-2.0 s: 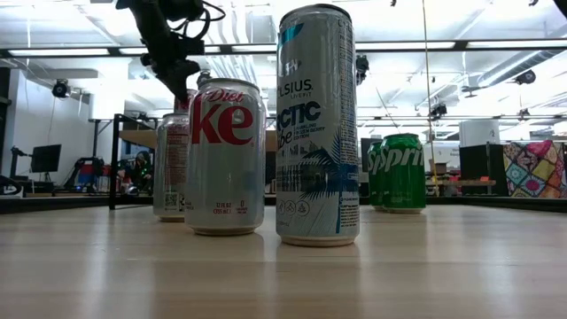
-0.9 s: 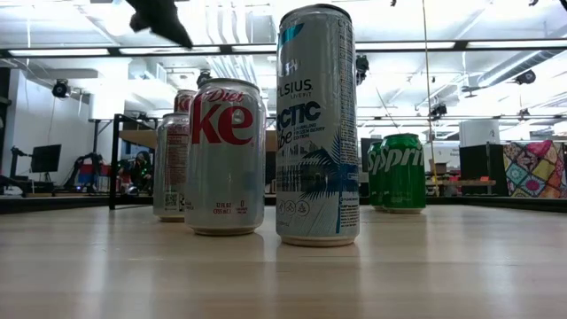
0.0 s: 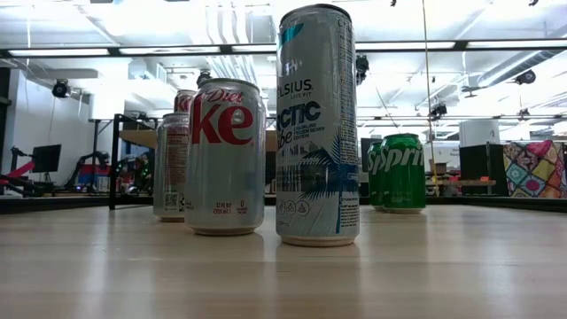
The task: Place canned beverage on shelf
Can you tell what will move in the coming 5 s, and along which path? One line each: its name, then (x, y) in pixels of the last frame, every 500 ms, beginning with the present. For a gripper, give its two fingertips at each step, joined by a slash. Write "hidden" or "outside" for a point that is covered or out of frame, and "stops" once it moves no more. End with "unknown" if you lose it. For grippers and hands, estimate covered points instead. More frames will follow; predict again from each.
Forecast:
tall white Celsius can: (317, 126) (317, 126) (317, 126) (317, 126) (317, 126) (316, 124) (307, 37) (304, 32) (301, 27) (291, 21) (278, 16)
robot's left gripper: outside outside outside outside outside outside outside (264, 12)/outside (285, 24)/(279, 7) (291, 23)/(287, 3) (292, 22)/outside
robot's right gripper: outside outside outside/(330, 8) outside/(323, 42) (331, 52)/(319, 88) (316, 69)/(311, 86) outside/(312, 7) outside outside outside outside

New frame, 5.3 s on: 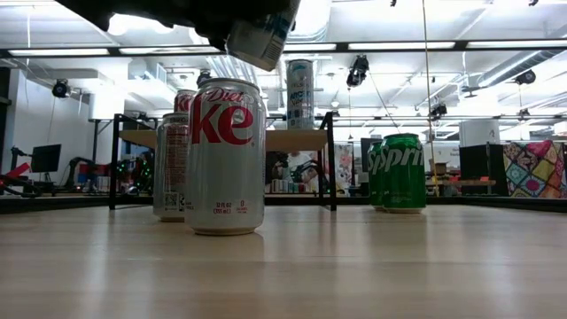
tall white Celsius can: (270, 12) (268, 4) (220, 0) (219, 5) (218, 10) (241, 43) (297, 119) (353, 196) (353, 196) (350, 187) (350, 141)
silver Diet Coke can: (181, 167) (181, 167) (181, 167) (181, 167) (181, 167) (177, 167) (167, 167) (158, 167) stops
robot's left gripper: (291, 23)/(287, 6) (290, 7)/outside outside outside (234, 7)/outside (232, 10)/outside (226, 17)/(226, 17) (227, 3)/(229, 0) stops
robot's right gripper: outside outside outside outside outside outside (292, 54)/(293, 54) (359, 115)/(357, 118) (385, 170)/(373, 167) (381, 205)/(369, 196) (376, 223)/(368, 214)

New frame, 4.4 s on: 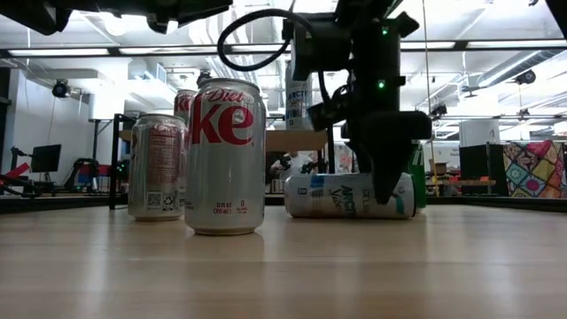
tall white Celsius can: (350, 196) (350, 150) (351, 104) (353, 81) (356, 73) (344, 76) (329, 82) (323, 76) (316, 70) (303, 37) (295, 18)
robot's left gripper: (226, 5)/(230, 1) (226, 6)/(230, 1) (236, 8)/(239, 3) outside outside (262, 10)/outside (290, 42)/(279, 53) (299, 71)/(285, 89) (295, 73)/(285, 85) (293, 58)/(287, 67) (255, 12)/(255, 9)
robot's right gripper: (384, 201)/(371, 192) (378, 229)/(369, 218) (372, 149)/(369, 149) (368, 82)/(369, 94) (371, 85)/(371, 96) (362, 81)/(360, 92) (343, 97)/(342, 104) (332, 73)/(337, 87) (333, 79)/(337, 93) (343, 56)/(346, 79) outside

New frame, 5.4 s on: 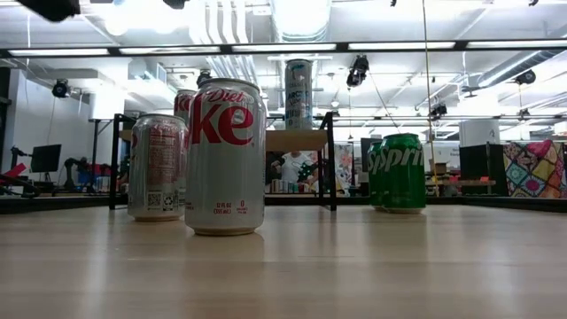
tall white Celsius can: hidden hidden (218, 0) (226, 0) (233, 0) (247, 0) (270, 1) (282, 13) (284, 41) (291, 59) (295, 67)
robot's right gripper: outside outside outside outside outside outside outside outside/(266, 5) (257, 26)/(271, 38) (273, 46)/(286, 57) (281, 56)/(295, 64)

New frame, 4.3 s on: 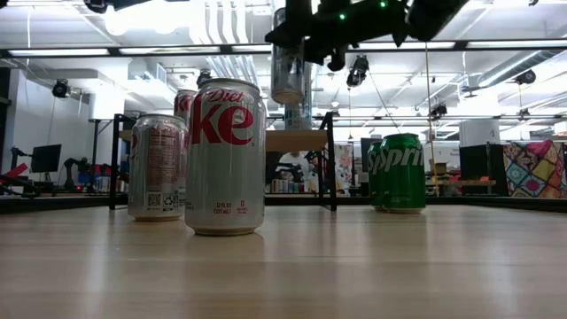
tall white Celsius can: (289, 56) (293, 64) (298, 72) (301, 79) (300, 82) (299, 86) stops
robot's right gripper: (267, 38)/(280, 50) (280, 55)/(294, 64) (281, 62)/(296, 69) (284, 65)/(299, 72) (282, 70)/(297, 76) (281, 73)/(297, 78) (282, 79)/(298, 83) stops

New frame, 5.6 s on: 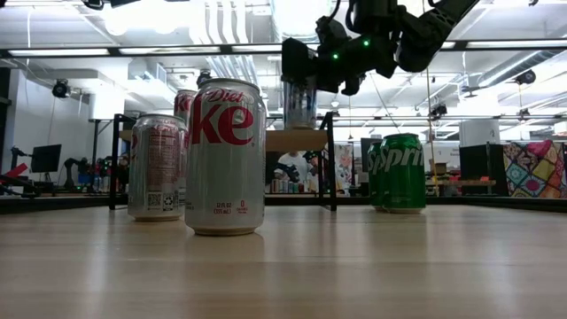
robot's right gripper: (283, 78)/(300, 84) (281, 81)/(300, 86) (281, 81)/(301, 87) (281, 67)/(303, 75) (290, 37)/(311, 48) (307, 26)/(323, 34) (325, 57)/(325, 57) (319, 63)/(319, 63) (313, 62)/(313, 62) (319, 54)/(319, 54) (308, 33)/(308, 33)

